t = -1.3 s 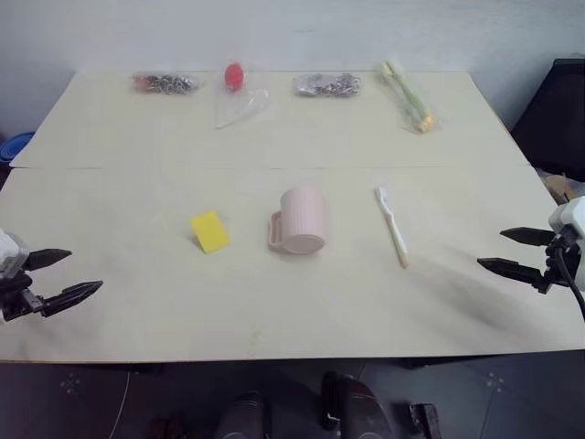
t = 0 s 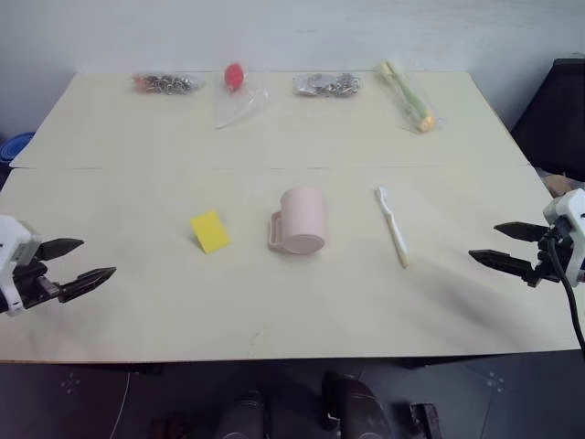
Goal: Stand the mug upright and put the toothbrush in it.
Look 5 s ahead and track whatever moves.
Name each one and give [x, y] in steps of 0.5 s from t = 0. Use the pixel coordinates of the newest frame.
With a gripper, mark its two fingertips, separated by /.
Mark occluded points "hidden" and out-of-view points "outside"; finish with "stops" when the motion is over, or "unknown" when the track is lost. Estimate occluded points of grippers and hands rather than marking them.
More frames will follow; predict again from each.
yellow wedge block: [210, 232] [214, 230] [214, 227] [169, 234] [74, 250] [38, 253] [33, 259] [41, 253] [43, 252] [45, 251] [47, 249]
pink mug: [301, 220] [305, 220] [306, 220] [306, 220] [306, 220] [309, 220] [305, 221] [313, 221] [315, 208] [311, 169] [308, 197]
white toothbrush: [393, 227] [396, 228] [397, 229] [397, 229] [397, 229] [399, 230] [396, 230] [400, 230] stops
left gripper: [84, 241]/[116, 269] [167, 209]/[192, 237] [204, 207]/[226, 227] [166, 221]/[184, 229] [75, 242]/[88, 239] outside [269, 186]/[272, 189] [292, 214]/[292, 223] [295, 210]/[294, 220] [287, 181]/[291, 200] [273, 201]/[284, 211]
right gripper: [494, 227]/[468, 252] [402, 217]/[393, 260] [369, 220]/[364, 268] [366, 214]/[359, 261] [352, 211]/[348, 256] [350, 209]/[346, 252] [389, 194]/[375, 237] [401, 197]/[380, 237] stops

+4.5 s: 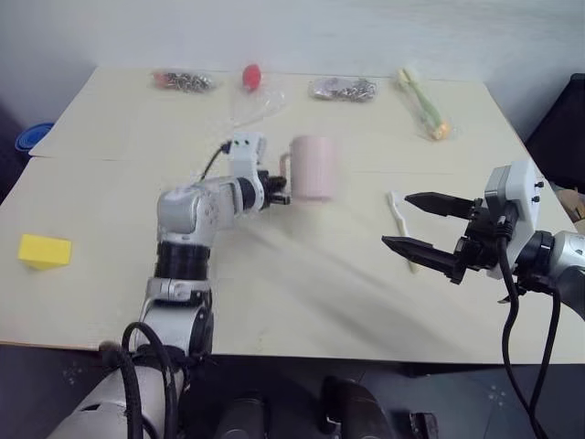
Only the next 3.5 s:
yellow wedge block: [45, 251] [47, 249] [43, 252] [33, 260] [20, 272] [13, 277] [17, 273] [25, 265]
pink mug: [311, 169] [308, 197] [303, 214] [294, 214] [282, 214] [277, 214] [282, 214] [288, 213]
white toothbrush: [403, 231] [405, 232] [403, 231] [396, 228] [367, 204] [299, 157] [271, 156] [278, 175]
left gripper: [287, 181]/[291, 200] [273, 201]/[284, 211] [238, 194]/[255, 211] [218, 177]/[226, 214] [219, 170]/[222, 211] [202, 162]/[209, 200] [190, 153]/[201, 191] [181, 158]/[193, 198]
right gripper: [404, 198]/[381, 239] [402, 197]/[380, 235] [402, 194]/[376, 221] [391, 203]/[370, 213] [362, 189]/[350, 194] [296, 140]/[286, 142] [299, 133]/[287, 150] [383, 174]/[375, 206]

